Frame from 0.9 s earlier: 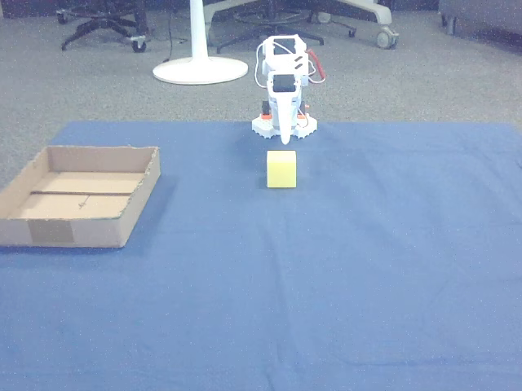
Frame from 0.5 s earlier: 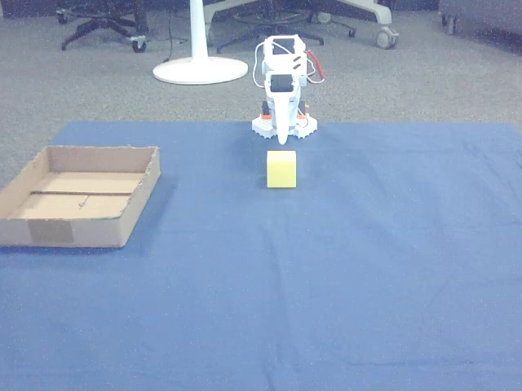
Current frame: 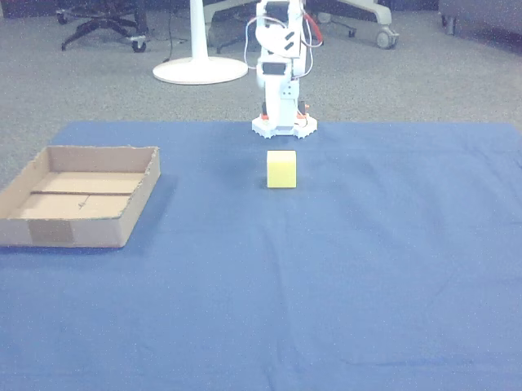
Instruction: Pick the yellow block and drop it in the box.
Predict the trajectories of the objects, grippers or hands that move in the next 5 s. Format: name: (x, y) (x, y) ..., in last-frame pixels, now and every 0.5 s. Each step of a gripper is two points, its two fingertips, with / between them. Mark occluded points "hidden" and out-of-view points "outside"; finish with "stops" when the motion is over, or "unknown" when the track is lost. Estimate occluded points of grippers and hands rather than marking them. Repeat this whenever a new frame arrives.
yellow block: (281, 169) (281, 169) (281, 166) (210, 59) (142, 129) (99, 173) (94, 178) (89, 182) stops
white robot gripper: (273, 125)/(274, 129) (275, 173)/(277, 167) (283, 182)/(283, 172) (193, 61)/(219, 69) (120, 132)/(150, 132) (106, 170)/(133, 166) (180, 157)/(196, 156) (255, 144)/(258, 145) (279, 142)/(279, 144) (288, 143)/(288, 144) (286, 143)/(286, 144)

